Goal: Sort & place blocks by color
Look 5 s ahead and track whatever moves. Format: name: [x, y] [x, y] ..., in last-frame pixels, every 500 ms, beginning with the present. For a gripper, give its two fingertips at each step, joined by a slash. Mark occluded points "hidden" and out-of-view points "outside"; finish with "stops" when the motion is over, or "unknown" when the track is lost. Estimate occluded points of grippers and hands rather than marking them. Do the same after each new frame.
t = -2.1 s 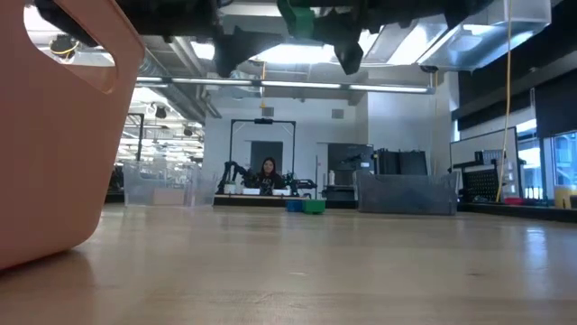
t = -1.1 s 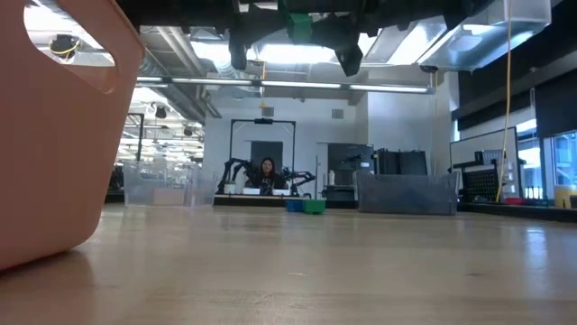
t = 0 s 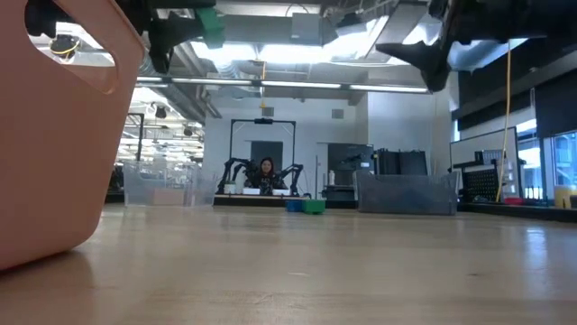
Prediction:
green block: [210, 24] [204, 11] hidden hidden hidden hidden hidden hidden hidden hidden hidden
green block: [314, 207] [314, 207] [314, 207] [314, 207] [314, 207] [314, 207] [314, 207] [314, 207] [322, 206] [344, 185] [369, 96]
robot's left gripper: [221, 26]/[219, 10] [208, 1]/outside outside outside [84, 45]/outside [208, 26]/outside [270, 54]/[274, 14] [228, 47]/[229, 13] [227, 41]/[224, 3] [227, 43]/[225, 5] [255, 55]/[256, 16]
robot's right gripper: outside/[375, 47] outside/[375, 49] outside/[378, 53] outside/[378, 54] outside/[378, 54] outside/[377, 55] [350, 28]/[358, 68] [296, 132]/[332, 144] [297, 203]/[335, 205] [356, 199]/[370, 196] [385, 50]/[386, 71]

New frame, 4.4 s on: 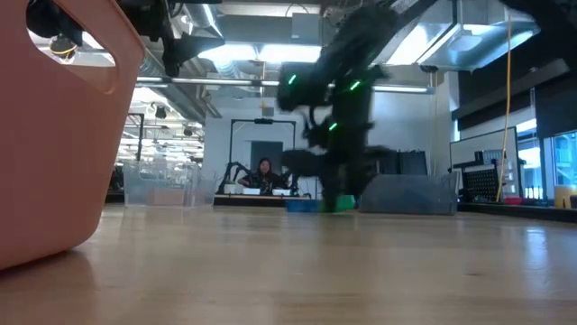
green block: [339, 203] [364, 114] [388, 25] [393, 10] [389, 12] [327, 24] [251, 38] hidden hidden hidden hidden
robot's left gripper: [227, 43]/[225, 5] [240, 56]/[241, 18] [330, 12]/outside [366, 16]/outside [366, 13]/outside [330, 37]/[335, 22] outside outside outside outside [242, 43]/outside
robot's right gripper: [332, 206]/[346, 204] [386, 89]/[390, 106] outside/[379, 21] [386, 0]/[378, 22] [383, 3]/[376, 24] outside/[380, 44] [423, 20]/[412, 70] [424, 22]/[413, 73] [423, 20]/[412, 71] outside outside/[379, 7]

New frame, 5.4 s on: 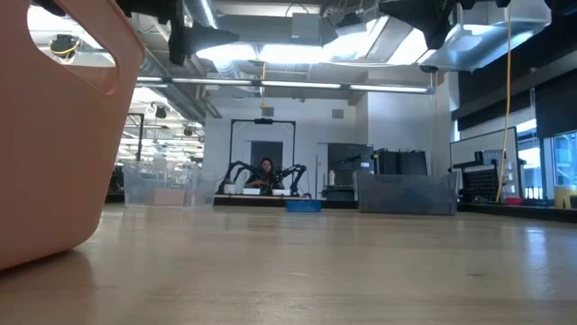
blue block: [303, 206] [303, 206] [303, 206] [303, 206] [302, 206] [302, 206] [302, 206] [302, 208] [350, 214] [439, 220] [528, 226]
gray translucent bin: [407, 193] [407, 193] [407, 193] [404, 193] [394, 193] stops
robot's left gripper: [242, 38]/outside [239, 38]/outside [235, 42]/[248, 1] [231, 47]/[247, 9] [231, 49]/[247, 13] [231, 49]/[247, 13] [231, 45]/[247, 7] stops
robot's right gripper: outside/[379, 8] [346, 60]/[358, 86] [300, 156]/[309, 153] [297, 181]/[298, 181] [297, 181]/[297, 181] [274, 160]/[274, 160] [291, 195]/[291, 195] [280, 201]/[280, 201] [380, 207]/[380, 207] [511, 98]/[506, 105] outside/[489, 178]

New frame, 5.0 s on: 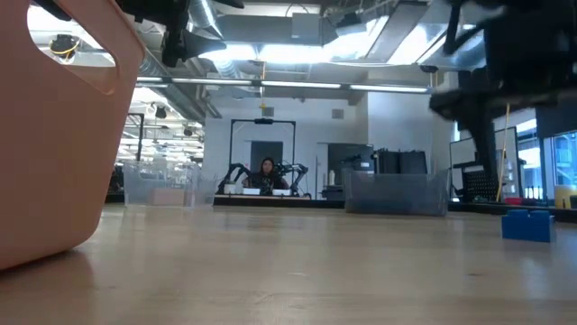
blue block: [528, 226] [534, 227] [514, 196] [362, 49] [336, 1] [336, 1] [356, 48] [376, 94] [392, 135] [390, 150] [388, 165]
robot's left gripper: [229, 45]/[245, 8] [229, 45]/[245, 8] [232, 43]/[247, 5] [241, 24]/outside [221, 22]/outside stops
robot's right gripper: outside/[489, 178] [567, 250]/[505, 239] [511, 208]/[501, 211] [352, 48]/[355, 67] outside outside outside outside/[324, 13] [395, 157]/[403, 156] [390, 179]/[411, 177] [376, 167]/[400, 173]

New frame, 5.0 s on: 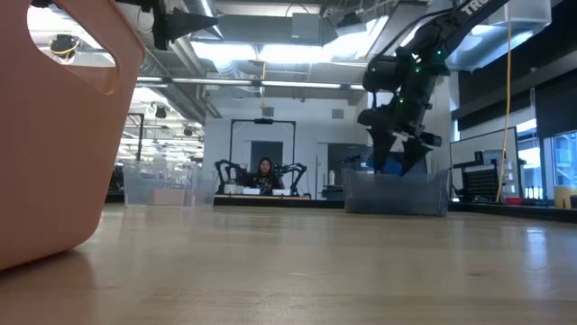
blue block: [388, 165] [407, 198] [412, 206] stops
robot's left gripper: [220, 22]/outside [220, 22]/outside [221, 20]/outside [221, 22]/outside [221, 20]/outside [221, 21]/outside [221, 22]/outside [220, 23]/outside [220, 25]/outside [220, 30]/outside [186, 24]/[186, 22]
robot's right gripper: [376, 167]/[400, 173] [388, 180]/[417, 181] [365, 150]/[393, 155] [376, 17]/[381, 51] outside outside outside [449, 27]/[449, 27] [450, 80]/[450, 80] [460, 89]/[459, 90] [461, 88]/[459, 90]

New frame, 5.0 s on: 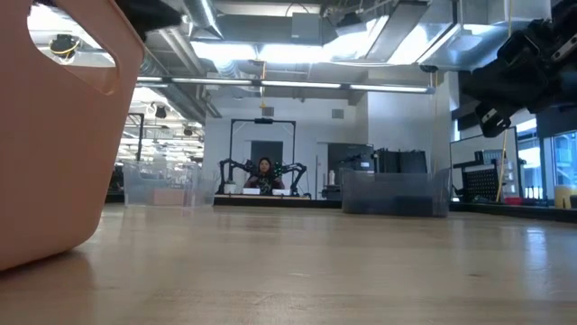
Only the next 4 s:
robot's left gripper: [186, 24]/[186, 22] [153, 16]/[153, 16] [145, 71]/[145, 71] [142, 88]/[142, 88] stops

